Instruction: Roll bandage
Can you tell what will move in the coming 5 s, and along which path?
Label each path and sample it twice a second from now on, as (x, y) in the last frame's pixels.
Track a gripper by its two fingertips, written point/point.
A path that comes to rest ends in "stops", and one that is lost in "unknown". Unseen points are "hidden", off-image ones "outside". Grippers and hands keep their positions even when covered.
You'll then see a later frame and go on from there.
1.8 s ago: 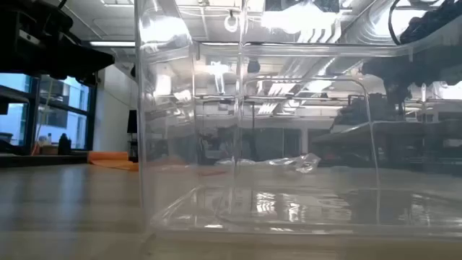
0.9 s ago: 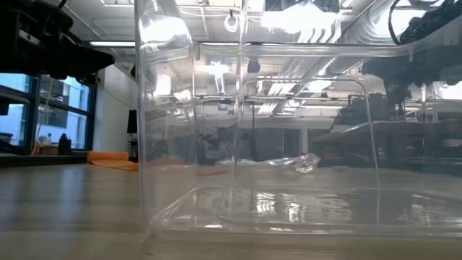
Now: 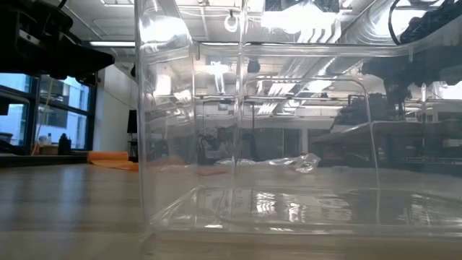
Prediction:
robot's left gripper: (114, 61)/(114, 61) (107, 8)/(107, 8) outside outside (159, 74)/(159, 74) (148, 114)/(149, 114) (138, 123)/(148, 121) (116, 139)/(128, 141) (110, 148)/(122, 151) (109, 155)/(122, 158) (110, 156)/(119, 158)
robot's right gripper: (363, 68)/(363, 68) (363, 68)/(363, 68) (363, 68)/(363, 68) (362, 60)/(362, 60) (344, 57)/(344, 57) (308, 17)/(308, 17) (299, 19)/(299, 19) (300, 27)/(300, 27) stops

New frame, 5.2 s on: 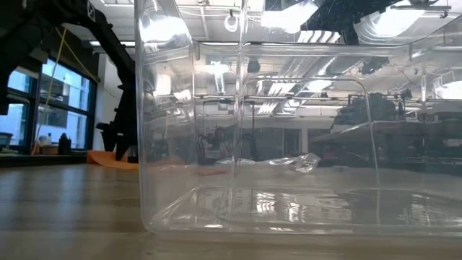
orange bandage: (137, 162) (137, 161) (140, 146) (142, 132) (143, 120) (142, 111) (136, 101) (128, 89) (119, 42) (113, 23) (102, 30)
clear plastic bin: (302, 117) (302, 117) (302, 117) (302, 117) (302, 117) (302, 117) (265, 111) (219, 103) (166, 112) (138, 117) (138, 117)
robot's left gripper: (110, 158)/(119, 161) (113, 156)/(117, 157) (124, 132)/(125, 132) (138, 88)/(140, 88) (132, 48)/(133, 48) (132, 40)/(133, 39) (129, 39)/(130, 38) (109, 10)/(110, 9) outside outside outside
robot's right gripper: (300, 27)/(300, 27) (300, 27)/(300, 27) (300, 10)/(300, 10) (307, 3)/(307, 3) outside outside outside (294, 69)/(294, 69) (226, 93)/(226, 93) (213, 113)/(213, 113) (328, 151)/(328, 151)

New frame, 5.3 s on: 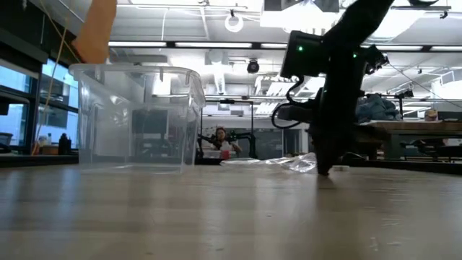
orange bandage: (96, 35) (92, 31) (87, 26) (83, 24) (78, 30) (74, 35) (66, 71) (56, 116) (54, 106) (51, 97) (49, 88)
clear plastic bin: (138, 117) (138, 117) (138, 117) (140, 117) (148, 120) (157, 122) stops
clear plastic wrapper: (279, 162) (267, 162) (254, 161) (244, 161) stops
robot's left gripper: outside outside outside outside outside outside outside outside (138, 13)/(139, 11) (80, 3)/(81, 0) (72, 5)/(73, 2)
robot's right gripper: (318, 174)/(318, 174) (256, 132)/(256, 132) (192, 25)/(192, 25) (140, 59)/(140, 59) (153, 81)/(153, 81) outside outside/(31, 27) outside outside outside (128, 25)/(129, 25)

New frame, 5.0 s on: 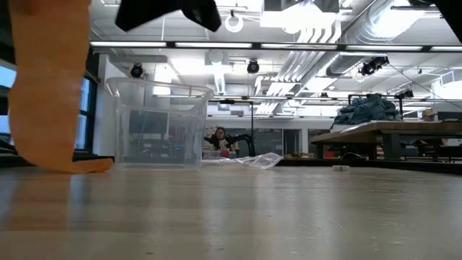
orange bandage: (49, 88) (60, 86) (67, 85) (69, 85) (46, 84) (121, 91) (240, 97) (319, 109) (301, 124) (253, 123) (215, 119)
robot's left gripper: (72, 5)/(73, 2) (81, 6)/(81, 3) (81, 5)/(81, 3) (82, 5)/(82, 2) outside outside outside outside outside (198, 13)/(199, 10) (192, 19)/(193, 16)
robot's right gripper: (128, 25)/(129, 25) (181, 30)/(181, 30) (242, 18)/(242, 18) (280, 23)/(280, 23) (251, 35)/(251, 35) outside outside outside outside (338, 127)/(338, 127) (302, 152)/(302, 152)

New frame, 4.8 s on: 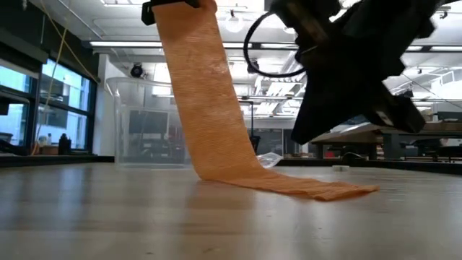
orange bandage: (220, 117) (203, 123) (174, 137) (164, 157) (188, 172) (202, 177) (202, 177) (203, 177) (199, 177) (189, 175) (181, 173)
clear plastic bin: (159, 123) (159, 123) (159, 123) (159, 123) (159, 123) (154, 122) (169, 125) (181, 127) stops
robot's left gripper: (196, 16)/(197, 13) (185, 24)/(186, 21) (134, 54)/(134, 51) (94, 102)/(98, 99) (88, 119)/(98, 115) (74, 127)/(85, 123) (69, 145)/(80, 140) (68, 153)/(79, 150) (70, 157)/(81, 153) (69, 152)/(70, 152) (43, 151)/(43, 151)
robot's right gripper: (296, 141)/(296, 141) (307, 197)/(307, 197) (377, 191)/(377, 191) (402, 185)/(402, 185) (416, 181)/(416, 181) (456, 148)/(456, 148) (430, 133)/(430, 133) (425, 132)/(425, 132) (421, 132)/(421, 132) (403, 129)/(403, 129) (361, 163)/(361, 163)

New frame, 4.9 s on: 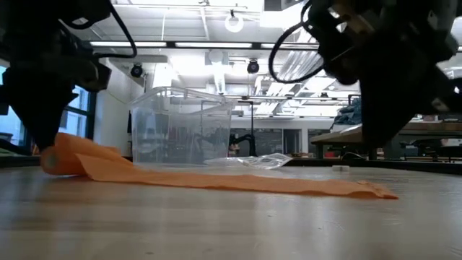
orange bandage: (180, 173) (182, 173) (213, 179) (250, 186) stops
robot's left gripper: (47, 151)/(47, 151) (58, 148)/(58, 148) (72, 149)/(72, 149) (83, 172)/(83, 172) (64, 159)/(64, 159) (82, 157)/(82, 157) (80, 152)/(80, 152) (97, 131)/(97, 131) (118, 137)/(118, 137) (151, 135)/(151, 135) (147, 170)/(147, 170)
robot's right gripper: (368, 148)/(368, 148) (340, 181)/(340, 181) (372, 208)/(372, 208) outside outside outside outside outside outside (454, 127)/(454, 127) (437, 127)/(437, 127)

